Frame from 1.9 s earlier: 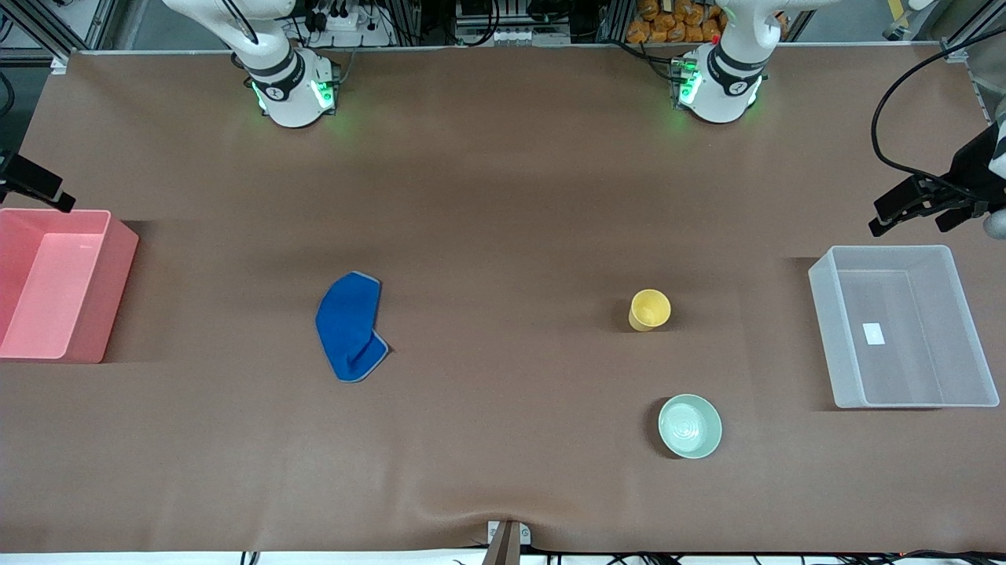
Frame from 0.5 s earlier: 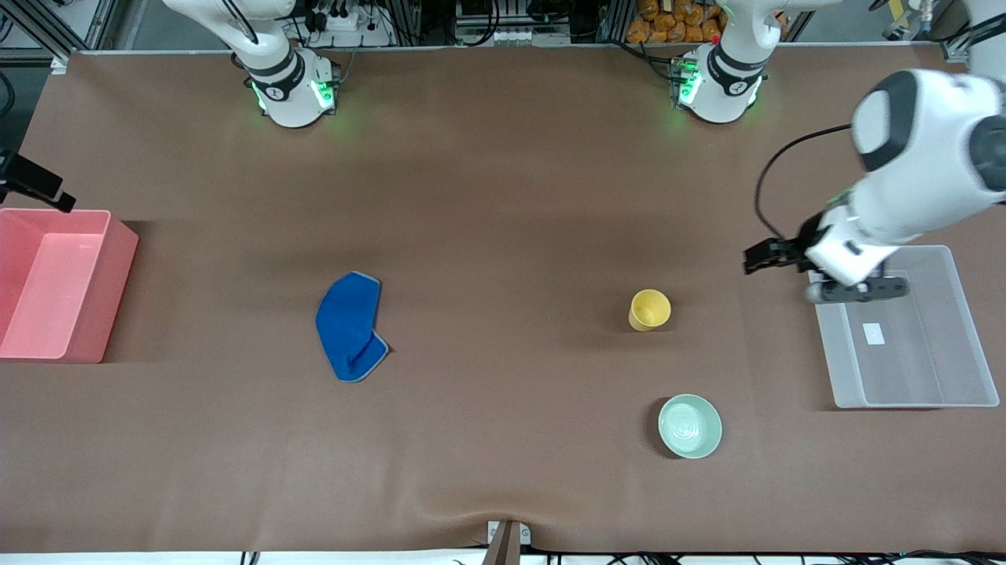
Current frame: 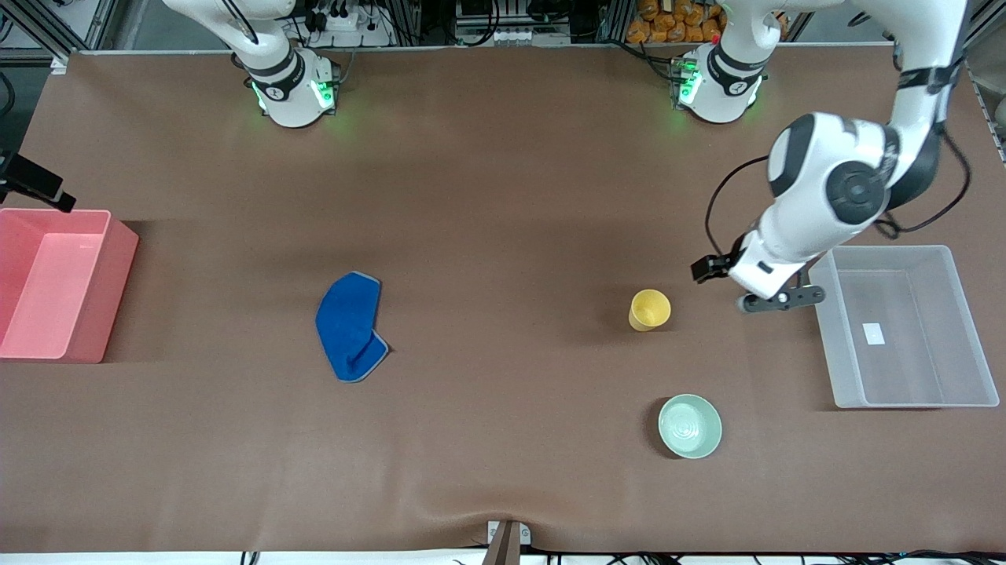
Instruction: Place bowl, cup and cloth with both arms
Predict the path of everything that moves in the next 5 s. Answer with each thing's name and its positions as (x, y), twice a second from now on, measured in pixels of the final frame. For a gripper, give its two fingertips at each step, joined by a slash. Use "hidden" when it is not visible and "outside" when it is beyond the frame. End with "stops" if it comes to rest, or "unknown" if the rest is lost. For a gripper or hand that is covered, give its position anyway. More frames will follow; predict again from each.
yellow cup: (649, 309) (649, 309) (653, 310) (663, 315) (717, 322) (798, 330) (868, 338) (892, 349) (886, 363) (882, 372) (882, 374)
robot's left gripper: (699, 279)/(745, 273) (667, 300)/(707, 292) (667, 309)/(688, 304) (673, 310)/(674, 309) (734, 318)/(735, 317) (853, 326)/(854, 325) (906, 336)/(907, 336) (921, 347)/(923, 347) (905, 367)/(907, 367) (888, 374)/(901, 374) (894, 372)/(942, 373)
robot's right gripper: (7, 198)/(71, 206) (9, 199)/(72, 207) (15, 204)/(78, 211) (69, 228)/(129, 231) (175, 271)/(228, 269) (205, 281)/(254, 279) (283, 320)/(325, 315) (296, 320)/(335, 321) (312, 303)/(350, 309) (316, 303)/(353, 310) (337, 298)/(364, 303)

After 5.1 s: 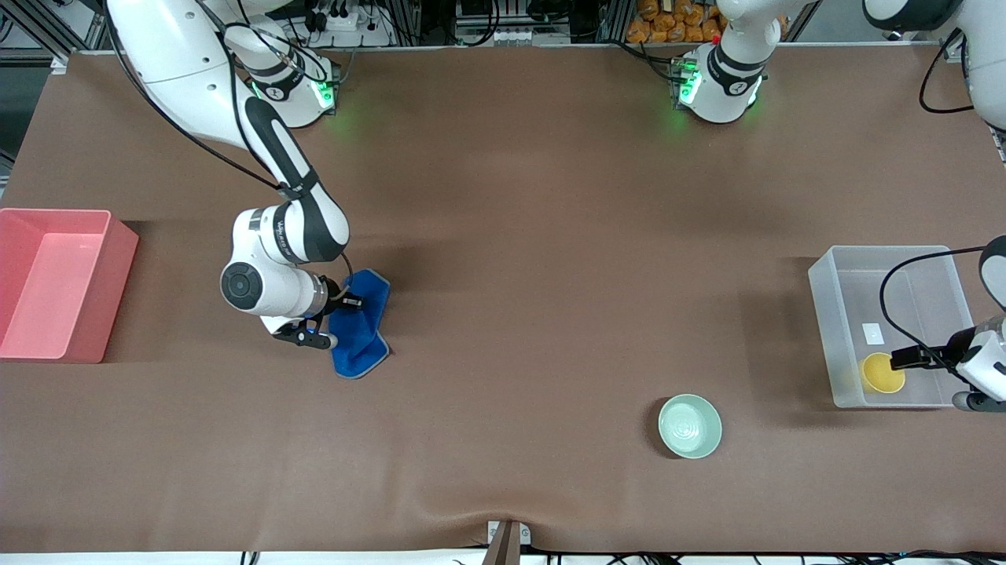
mint green bowl: (690, 425) (690, 425) (690, 425) (690, 425) (690, 425) (690, 425) (701, 427) (736, 418) (827, 363) (871, 329) (877, 315)
blue cloth: (360, 323) (350, 326) (338, 327) (306, 304) (231, 272) (117, 251) (39, 248) (8, 262) (11, 276) (19, 289) (29, 301)
robot's left gripper: (895, 366)/(946, 367) (831, 381)/(879, 374) (773, 408)/(813, 395) (738, 423)/(772, 407) (722, 425)/(751, 410) (713, 427)/(734, 415) (717, 423)/(723, 419) (749, 413)/(750, 412) (858, 361)/(859, 361) (914, 317)/(915, 316) (930, 302)/(931, 302)
robot's right gripper: (343, 298)/(363, 302) (352, 301)/(354, 301) (344, 306)/(346, 306) (312, 280)/(314, 280) (233, 241)/(236, 241) (109, 222)/(111, 221) outside/(2, 199) outside outside outside/(1, 264) (16, 284)/(18, 283)

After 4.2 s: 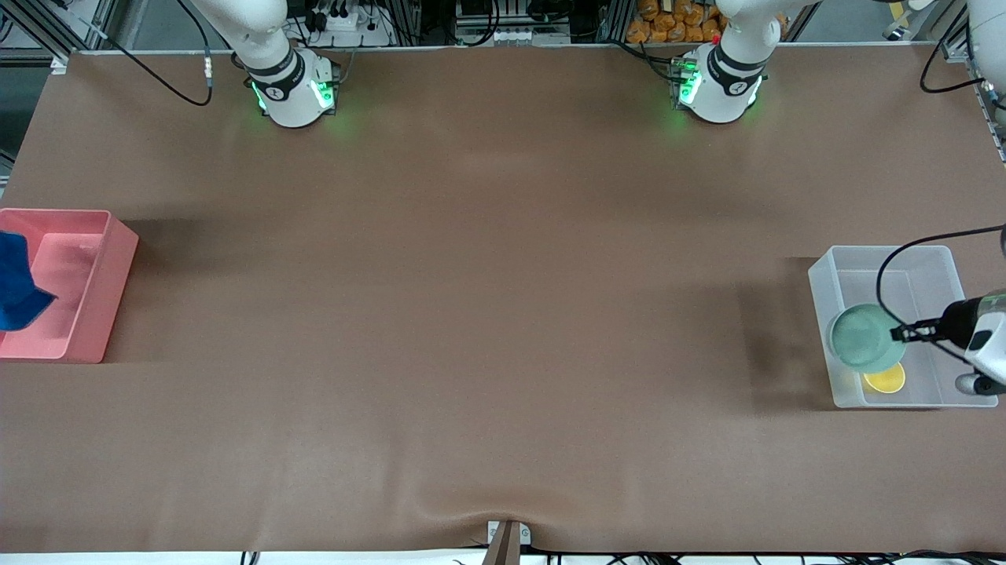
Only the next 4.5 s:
mint green bowl: (868, 337) (874, 323) (880, 308) (886, 294) (882, 294) stops
blue cloth: (13, 282) (24, 294) (34, 306) (45, 318) stops
robot's left gripper: (893, 336)/(894, 336) (923, 308)/(924, 308) (927, 301)/(928, 301) (914, 298)/(915, 298) (898, 298)/(908, 300) (898, 298)/(941, 306) (919, 298)/(972, 306) (877, 306)/(933, 307) (885, 269)/(942, 266) (895, 249)/(957, 245)
robot's right gripper: outside (7, 275)/(9, 274) (21, 295)/(23, 293) (4, 334)/(33, 313) outside/(47, 296) (65, 287)/(118, 265) (123, 250)/(180, 242) (89, 223)/(147, 224) (35, 192)/(93, 201) (12, 181)/(72, 191)

